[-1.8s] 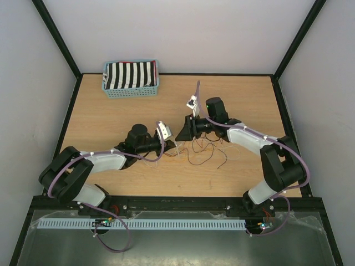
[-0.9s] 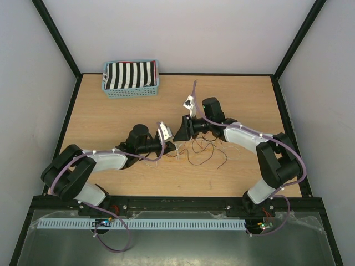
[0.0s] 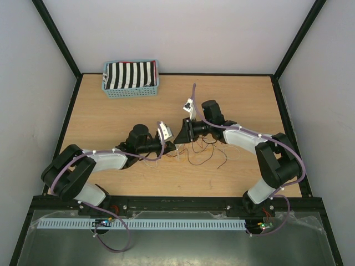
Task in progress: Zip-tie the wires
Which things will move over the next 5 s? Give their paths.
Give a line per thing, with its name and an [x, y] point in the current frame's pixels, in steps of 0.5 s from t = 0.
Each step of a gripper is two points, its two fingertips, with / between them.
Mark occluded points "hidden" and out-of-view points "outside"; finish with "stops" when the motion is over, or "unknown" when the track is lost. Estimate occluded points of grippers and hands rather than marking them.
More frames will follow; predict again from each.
white zip tie: [179, 149] [178, 149] [177, 146] [177, 141] [177, 140] [183, 141] stops
robot's left gripper: [177, 147]/[177, 147] [177, 147]/[177, 148] [177, 147]/[177, 147] [177, 147]/[177, 147] [161, 134]/[168, 142] [166, 132]/[173, 140] [177, 134]/[182, 140] [182, 132]/[185, 136] [184, 132]/[187, 135] stops
robot's right gripper: [173, 143]/[175, 142] [173, 143]/[173, 143] [172, 139]/[172, 139] [170, 130]/[170, 130] [172, 129]/[172, 129] [182, 130]/[182, 130] stops

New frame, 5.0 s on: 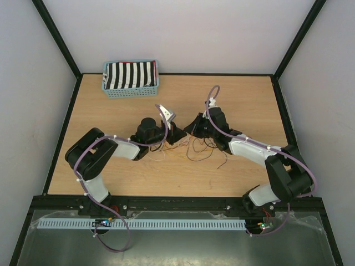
bundle of thin colored wires: [197, 146] [197, 145] [197, 145] [197, 145] [196, 144] [187, 143] [177, 142] [168, 141] stops
white zip tie: [184, 139] [184, 136] [183, 131] [183, 126] [184, 124] [173, 119] [163, 115] [153, 111] [153, 114] stops
robot's left gripper: [186, 133]/[187, 134] [185, 132]/[185, 132] [182, 134]/[183, 135] [180, 134]/[181, 135] [177, 134]/[178, 135] [173, 133]/[174, 134] [158, 126]/[159, 127] [149, 123]/[150, 123] [149, 127]/[150, 127] stops
robot's right gripper: [185, 129]/[185, 129] [187, 125]/[187, 125] [190, 119]/[190, 119] [194, 110]/[194, 110] [196, 107]/[196, 107] [194, 105]/[195, 105] [194, 110]/[205, 108] [181, 139]/[186, 131] [179, 148]/[184, 136] [180, 149]/[185, 137] [172, 161]/[175, 151]

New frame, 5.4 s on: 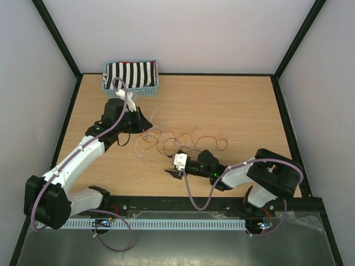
white zip tie: [153, 115] [153, 115] [146, 111] [144, 113] [141, 115] [142, 115] [142, 115] [144, 115] stops
robot's left gripper: [150, 125]/[152, 125] [149, 126]/[151, 126] [143, 125]/[144, 125] [141, 126]/[142, 126] [138, 128]/[140, 128] [139, 128]/[140, 128] [140, 127]/[141, 127] [142, 127]/[143, 127] stops
robot's right gripper: [165, 170]/[167, 157] [159, 159]/[163, 146] [160, 150]/[160, 149] [162, 136]/[162, 136] [169, 132]/[169, 132] [168, 140]/[171, 130] [167, 150]/[171, 137] [154, 142]/[155, 137] [151, 147]/[152, 141] [148, 148]/[150, 141] [147, 145]/[148, 143]

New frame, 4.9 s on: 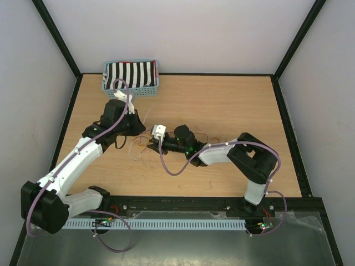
white zip tie: [146, 115] [143, 115] [143, 115] [143, 112] [144, 110] [146, 112] [148, 114] [145, 113] [142, 112] [139, 112] [138, 112]
robot's left gripper: [144, 128]/[145, 128] [141, 127]/[142, 127] [140, 127]/[141, 127] [139, 123]/[141, 123] [140, 124]/[142, 124] [142, 126]/[143, 126] [143, 126]/[144, 127] [144, 127]/[145, 127] [139, 126]/[140, 126] [137, 125]/[138, 125] [135, 125]/[136, 125]
robot's right gripper: [147, 146]/[148, 142] [156, 140]/[156, 140] [161, 141]/[161, 141] [163, 142]/[166, 134] [160, 140]/[163, 132] [155, 129]/[156, 124] [150, 133]/[152, 126] [148, 130]/[148, 130] [159, 128]/[159, 128] [171, 125]/[171, 125] [181, 121]/[181, 121]

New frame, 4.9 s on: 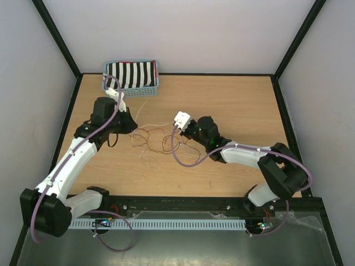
white zip tie: [138, 112] [138, 111] [139, 111] [140, 112] [143, 112] [145, 113] [146, 113] [144, 113] stops
robot's right gripper: [178, 123]/[178, 123] [184, 121]/[184, 121] [178, 126]/[180, 124] [169, 136]/[171, 129] [154, 140]/[155, 133] [151, 137]/[152, 130] [151, 133]/[151, 133] [158, 137]/[158, 137] [159, 137]/[159, 137] [157, 136]/[157, 135] [159, 138]/[159, 134]

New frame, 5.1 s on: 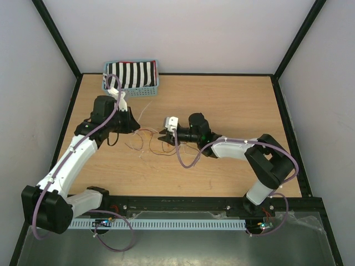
white zip tie: [141, 113] [143, 113] [143, 113] [142, 112] [139, 111] [137, 110] stops
robot's left gripper: [138, 126]/[139, 126] [139, 126]/[140, 126] [139, 126]/[140, 126] [139, 126]/[140, 126] [136, 124]/[137, 124] [134, 124]/[135, 124] stops
robot's right gripper: [158, 138]/[159, 133] [153, 136]/[154, 131] [152, 136]/[152, 134] [155, 137]/[155, 137] [165, 134]/[165, 134] [175, 132]/[175, 132] [179, 132]/[179, 132] [181, 131]/[181, 131] [179, 134]/[180, 133] [174, 134]/[177, 125] [163, 135]/[165, 124]

